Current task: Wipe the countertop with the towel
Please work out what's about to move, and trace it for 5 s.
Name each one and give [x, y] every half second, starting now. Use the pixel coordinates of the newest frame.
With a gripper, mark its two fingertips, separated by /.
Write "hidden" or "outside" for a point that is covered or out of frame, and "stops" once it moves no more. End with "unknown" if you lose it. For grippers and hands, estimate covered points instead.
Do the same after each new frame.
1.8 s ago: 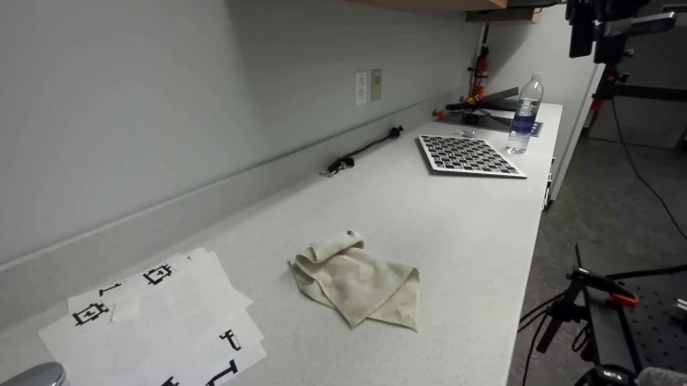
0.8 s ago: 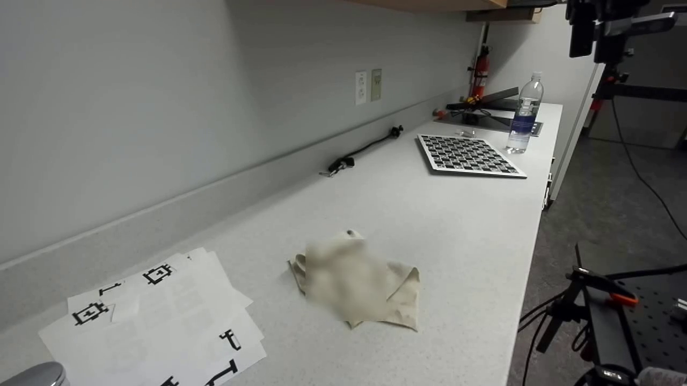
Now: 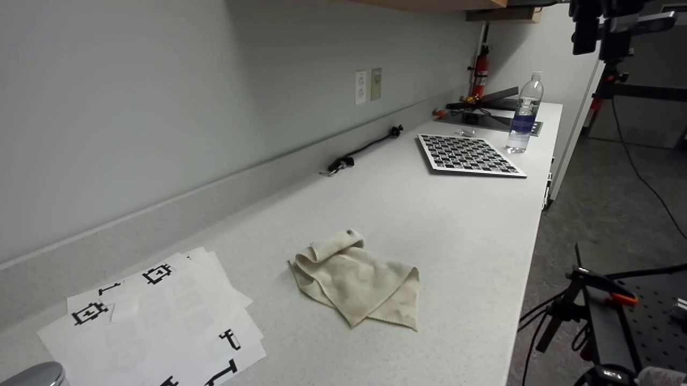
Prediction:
gripper: [582, 52]/[607, 58] [573, 74]/[597, 83] [567, 119]/[593, 138] [522, 164]/[543, 192] [457, 173]/[469, 206] [443, 169]/[451, 201] [438, 177]/[447, 209] [391, 212]/[398, 247] [355, 229]/[359, 264] [333, 236]/[334, 272] [337, 245]/[338, 280]

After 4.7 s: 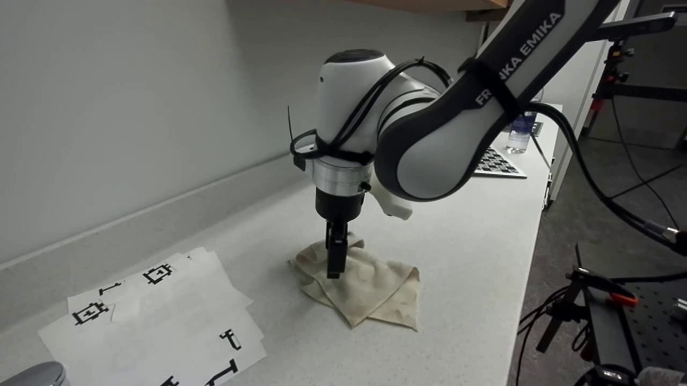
beige towel: [356, 281] [358, 283] [355, 284] [339, 304] [332, 334] [340, 321] [353, 286] [371, 254] [366, 259] [340, 300] [331, 319]
gripper: [332, 240]/[333, 275] [338, 251]/[339, 283] [336, 260]/[335, 272] [313, 280]/[313, 284] [306, 315]/[306, 320] [318, 307]/[318, 312] [334, 268]/[333, 271] [362, 233]/[361, 236] [354, 238]/[353, 241] [315, 282]/[314, 286] [305, 308]/[304, 313]

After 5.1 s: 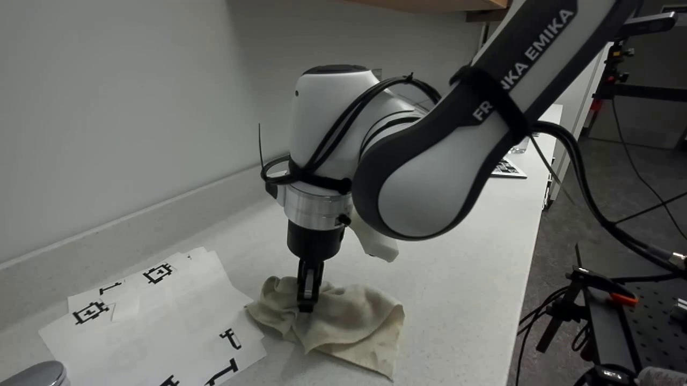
beige towel: [330, 322] [348, 280] [362, 253] [361, 257] [338, 291] [330, 306] [337, 282] [353, 253] [360, 250] [346, 275] [333, 310]
gripper: [306, 304]/[305, 308] [332, 256]/[331, 259] [359, 232]/[358, 234] [354, 235]/[353, 237] [315, 273]/[313, 277] [304, 292]/[303, 297] [317, 262]/[315, 266] [342, 237]/[340, 239] [351, 231]/[349, 233] [325, 255]/[323, 258] [307, 297]/[306, 301]

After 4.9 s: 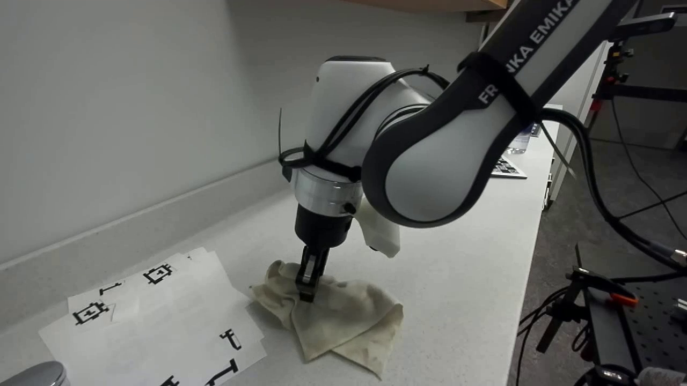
beige towel: [332, 314] [336, 300] [357, 258] [372, 240] [350, 257] [327, 296] [334, 296] [350, 264] [364, 247] [355, 256] [325, 280]
gripper: [308, 292]/[306, 296] [315, 280]/[314, 284] [344, 239]/[342, 241] [363, 222]/[361, 224] [336, 237]/[335, 239] [305, 281]/[304, 284] [312, 282]/[311, 286] [336, 247]/[334, 250] [356, 229]/[354, 231] [347, 234]/[345, 236] [307, 261]/[305, 265]

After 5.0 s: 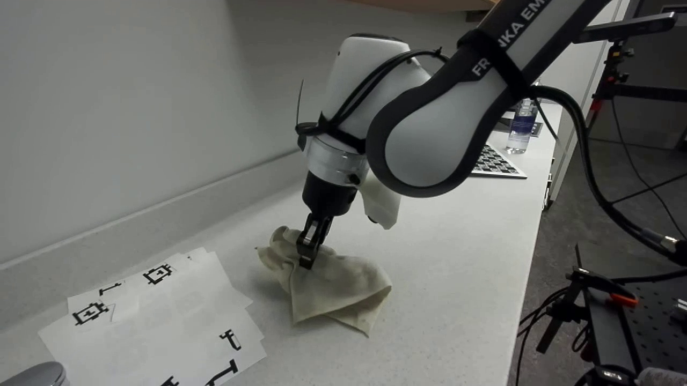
beige towel: [325, 280] [322, 300] [333, 295] [349, 264] [360, 245] [356, 248] [346, 260] [335, 272] [341, 264] [356, 245] [358, 242]
gripper: [307, 261]/[305, 265] [303, 284]/[301, 288] [314, 274]/[313, 277] [335, 244]/[333, 247] [353, 226]/[351, 228] [332, 229]/[330, 231] [297, 269]/[295, 273] [306, 268]/[305, 271] [333, 235]/[331, 237] [350, 220]/[348, 222] [341, 220]/[339, 222]

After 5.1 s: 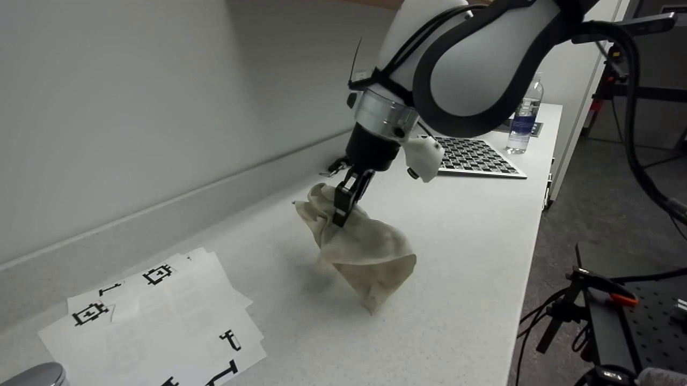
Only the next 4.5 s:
beige towel: [357, 243] [377, 237] [363, 258] [345, 303] stops
gripper: [340, 220]/[338, 222] [353, 214]/[351, 217] [358, 203]/[355, 217] [362, 183]/[358, 209] [383, 190]/[380, 217] [421, 185]/[422, 212] [444, 176]/[447, 201] stops

